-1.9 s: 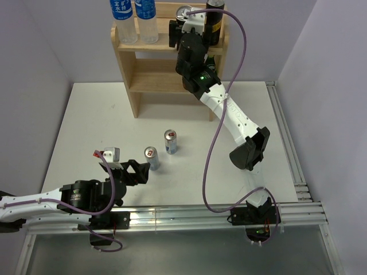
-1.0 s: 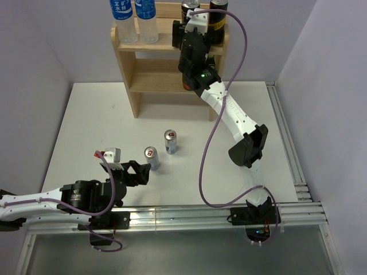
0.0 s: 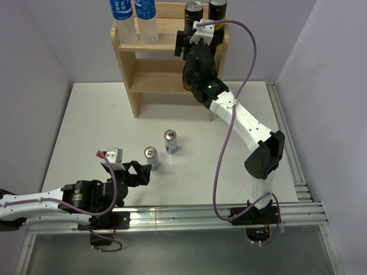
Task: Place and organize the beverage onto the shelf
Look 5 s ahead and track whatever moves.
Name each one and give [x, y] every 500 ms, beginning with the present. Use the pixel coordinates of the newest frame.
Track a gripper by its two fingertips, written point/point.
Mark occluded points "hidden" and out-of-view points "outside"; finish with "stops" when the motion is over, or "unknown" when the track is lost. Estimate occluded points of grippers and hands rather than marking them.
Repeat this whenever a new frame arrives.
robot's left gripper: [131, 163]/[150, 164] [131, 163]/[151, 164] [131, 163]/[151, 165] [132, 164]/[152, 165] [142, 165]/[163, 168] [149, 165]/[169, 166] [146, 157]/[165, 157] [151, 151]/[161, 151] [149, 140]/[160, 140] [140, 97]/[152, 95] [140, 88]/[152, 86]
robot's right gripper: [184, 39]/[205, 42] [182, 41]/[204, 43] [178, 55]/[199, 57] [183, 95]/[203, 95] [201, 131]/[220, 134] [215, 143]/[232, 146] [215, 148]/[232, 151] [216, 149]/[232, 152] [218, 151]/[234, 154] stops

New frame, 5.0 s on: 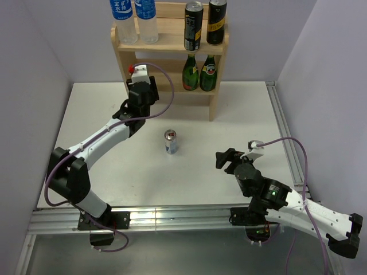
robot's left gripper: [140, 88]/[152, 86] [138, 81]/[150, 79] [134, 78]/[145, 75] [133, 75]/[144, 72] [132, 76]/[151, 72] [128, 75]/[148, 70] [127, 90]/[150, 86] [149, 142]/[168, 143] [160, 146]/[178, 148] [163, 146]/[181, 147] [168, 139]/[178, 139]

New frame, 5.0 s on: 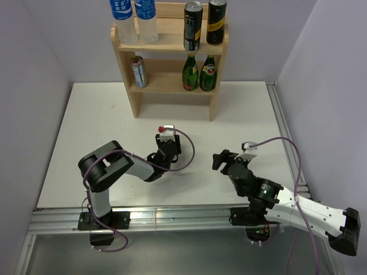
robot's left gripper: [168, 139]/[178, 139] [164, 114]/[175, 113] [151, 79]/[163, 77] [153, 77]/[165, 76] [151, 75]/[162, 74] [147, 76]/[164, 74] [147, 78]/[165, 75] [146, 83]/[167, 81] [142, 99]/[163, 97] [137, 128]/[156, 127] [137, 137]/[156, 136]
robot's right gripper: [214, 155]/[230, 157] [214, 155]/[230, 157] [214, 155]/[229, 158] [213, 155]/[229, 158] [213, 156]/[229, 158] [213, 156]/[229, 158] [213, 156]/[229, 158] [213, 155]/[229, 157] [208, 115]/[208, 115] [187, 66]/[187, 66] [167, 50]/[180, 49]

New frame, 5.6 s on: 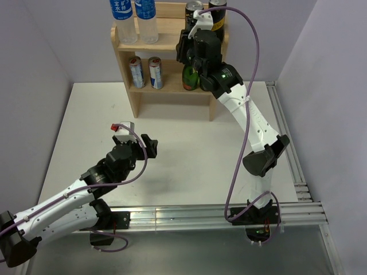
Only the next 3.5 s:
black can with yellow label: [194, 25] [197, 23] [200, 21] stops
robot's left gripper: [138, 141]/[156, 141] [139, 143]/[157, 143] [138, 145]/[156, 145] [138, 144]/[156, 144] [135, 146]/[153, 145] [120, 135]/[139, 133] [93, 123]/[112, 120] [88, 125]/[108, 122]
robot's right gripper: [177, 46]/[185, 46] [180, 45]/[187, 45] [185, 42]/[194, 42] [177, 43]/[194, 42] [167, 71]/[184, 69] [211, 112]/[231, 108] [244, 120]/[260, 115] [243, 121]/[260, 116]

